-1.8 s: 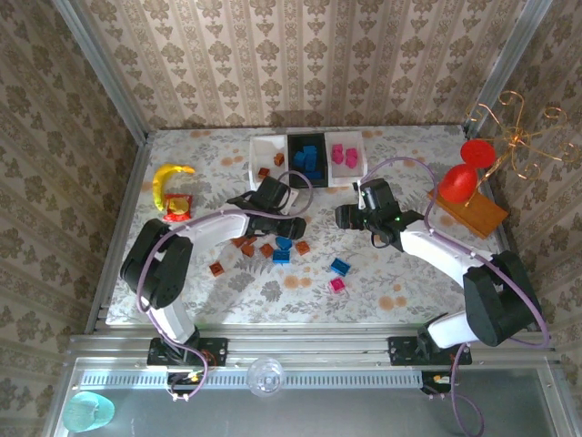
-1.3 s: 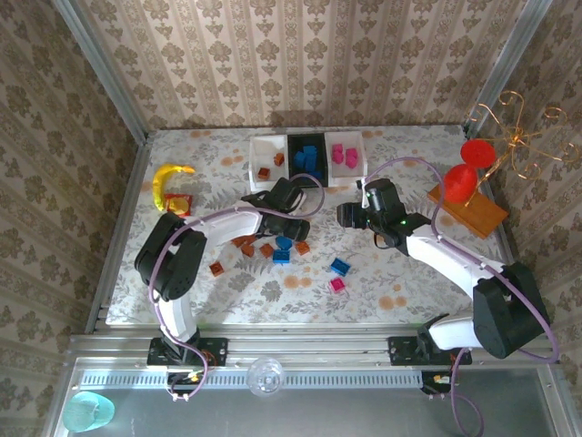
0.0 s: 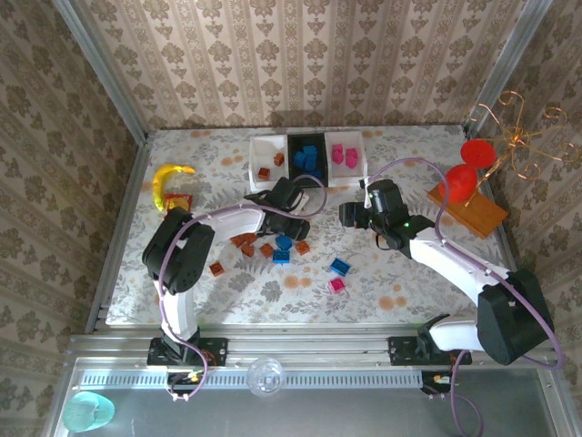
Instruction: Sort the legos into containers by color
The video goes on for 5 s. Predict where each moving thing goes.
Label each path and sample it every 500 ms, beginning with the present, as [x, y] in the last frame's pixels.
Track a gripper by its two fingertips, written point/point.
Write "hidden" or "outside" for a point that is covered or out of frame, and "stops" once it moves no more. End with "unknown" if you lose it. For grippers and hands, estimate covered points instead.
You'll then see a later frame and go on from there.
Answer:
blue rectangular lego brick: [340, 267] [340, 267] [340, 267] [340, 267] hidden hidden [353, 265] [334, 224] [303, 155] [299, 168] [299, 168]
robot's left gripper: [289, 224]/[303, 231] [292, 222]/[301, 226] [325, 165]/[333, 169] [340, 153]/[351, 159] [315, 163]/[332, 173] [280, 200]/[300, 207] [277, 198]/[297, 204] [261, 201]/[281, 204] [242, 205]/[266, 205] [240, 215]/[263, 215] [271, 233]/[292, 245]
robot's right gripper: [345, 209]/[368, 207] [347, 211]/[371, 209] [365, 205]/[391, 206] [365, 210]/[391, 211] [344, 254]/[366, 251] [330, 272]/[352, 263] [344, 260]/[357, 257] [336, 236]/[346, 235] [304, 160]/[313, 160] [303, 159]/[321, 159] [328, 195]/[352, 193]

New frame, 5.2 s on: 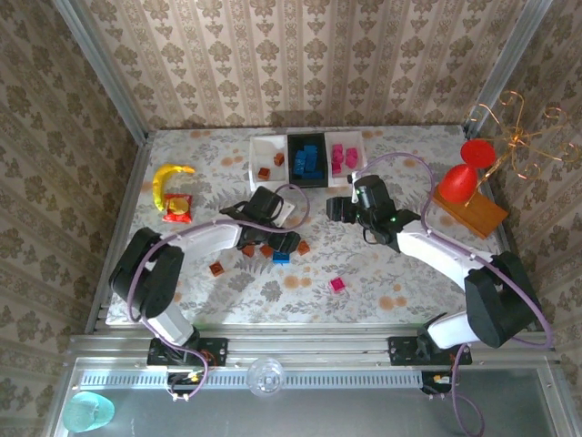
robot's left gripper: [275, 231]/[294, 242] [277, 237]/[291, 245] [274, 225]/[285, 230] [293, 169]/[305, 173] [301, 155]/[316, 161] [283, 170]/[303, 178] [267, 247]/[287, 254] [268, 264]/[289, 271] [275, 253]/[293, 259] [278, 244]/[292, 249] [288, 171]/[302, 174]
robot's right gripper: [332, 203]/[355, 201] [338, 204]/[362, 202] [334, 218]/[357, 216] [328, 225]/[352, 222] [342, 221]/[369, 220] [340, 225]/[367, 224] [333, 228]/[359, 226] [334, 228]/[360, 225] [336, 226]/[363, 223] [338, 224]/[366, 221] [341, 223]/[369, 221]

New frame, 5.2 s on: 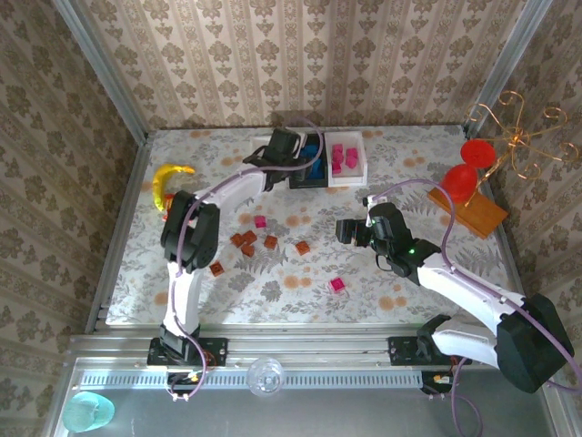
brown lego brick: [302, 247] [302, 247] [302, 247] hidden hidden hidden [269, 169] stops
robot's left gripper: [292, 161]/[306, 164] [293, 156]/[312, 162] [248, 201]/[270, 205] [228, 221]/[251, 221] [228, 224]/[250, 224] [220, 217]/[243, 215] [219, 221]/[242, 219] [219, 236]/[241, 232] [235, 248]/[256, 250] [242, 248]/[259, 251] [249, 240]/[260, 242]
robot's right gripper: [341, 223]/[369, 221] [341, 223]/[368, 222] [315, 243]/[341, 234] [293, 252]/[310, 243] [295, 247]/[304, 242] [275, 177]/[284, 174] [266, 154]/[280, 151] [277, 165]/[296, 160] [294, 192]/[315, 187] [297, 194]/[318, 189] [302, 217]/[323, 210]

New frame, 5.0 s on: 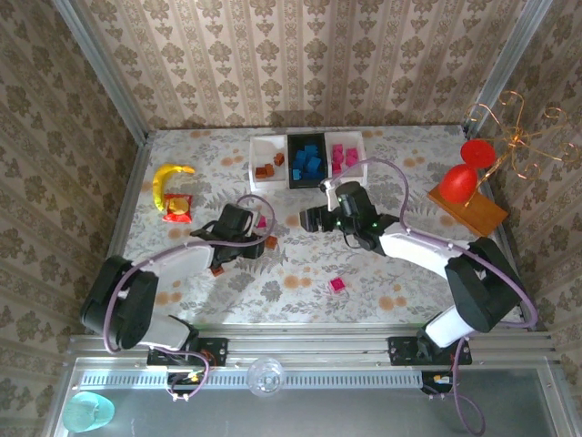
robot's left gripper: [249, 242]/[260, 244] [252, 214]/[262, 215] [246, 165]/[256, 165] [254, 147]/[270, 148] [224, 202]/[247, 202] [202, 263]/[230, 258] [217, 264]/[233, 261] [228, 260]/[238, 259] [251, 171]/[261, 170] [264, 153]/[274, 153] [254, 173]/[272, 173]
robot's right gripper: [302, 215]/[324, 208] [288, 236]/[310, 221] [300, 225]/[327, 215] [304, 222]/[332, 212] [308, 232]/[336, 223] [308, 239]/[335, 229] [309, 240]/[336, 230] [309, 240]/[336, 230] [308, 232]/[335, 225] [312, 228]/[340, 221] [313, 229]/[342, 222]

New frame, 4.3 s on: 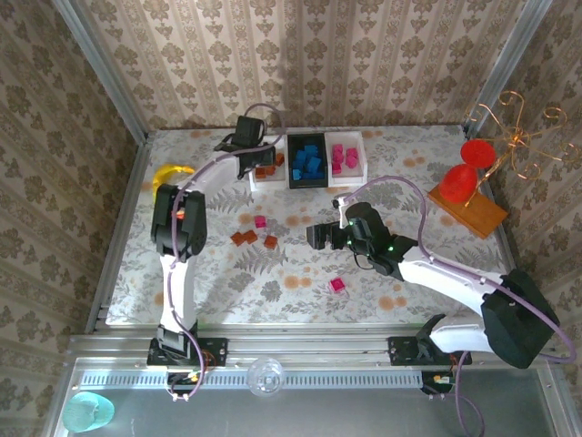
robot's left gripper: [261, 154]/[271, 154] [264, 159]/[279, 159] [231, 211]/[254, 212] [226, 243]/[245, 244] [227, 240]/[241, 240] [226, 239]/[240, 239] [232, 225]/[242, 225] [228, 226]/[242, 227] [227, 230]/[241, 231] [229, 233]/[241, 233] [236, 207]/[245, 207]

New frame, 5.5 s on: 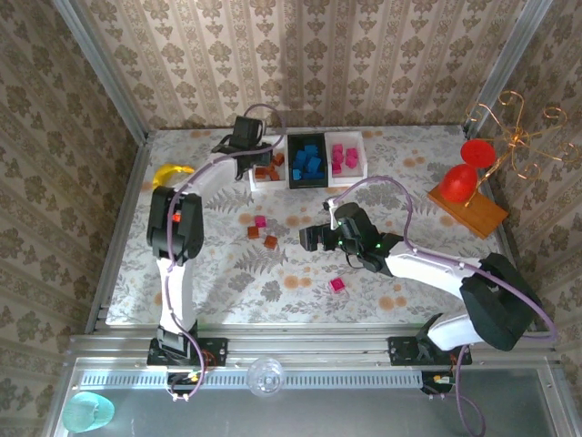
brown lego brick: [253, 232] [253, 232] [253, 232] [253, 232] [253, 232] hidden hidden [253, 232] [253, 232] [254, 232] [265, 236]
pink lego brick: [336, 285] [336, 285] [336, 285] hidden hidden hidden hidden [352, 168] stops
robot's left gripper: [257, 151]/[266, 152] [250, 155]/[270, 157] [242, 211]/[264, 214] [248, 212]/[270, 216] [257, 216]/[276, 221] [271, 217]/[287, 224] [267, 218]/[286, 223] [225, 218]/[247, 216] [203, 224]/[226, 218] [205, 224]/[228, 218] [213, 222]/[235, 218]
robot's right gripper: [304, 232]/[331, 225] [311, 233]/[340, 225] [322, 267]/[350, 256] [331, 289]/[347, 281] [332, 271]/[341, 268] [348, 187]/[358, 188] [343, 155]/[359, 158] [285, 195]/[309, 190] [248, 218]/[272, 209] [258, 218]/[274, 213] [275, 223]/[285, 219]

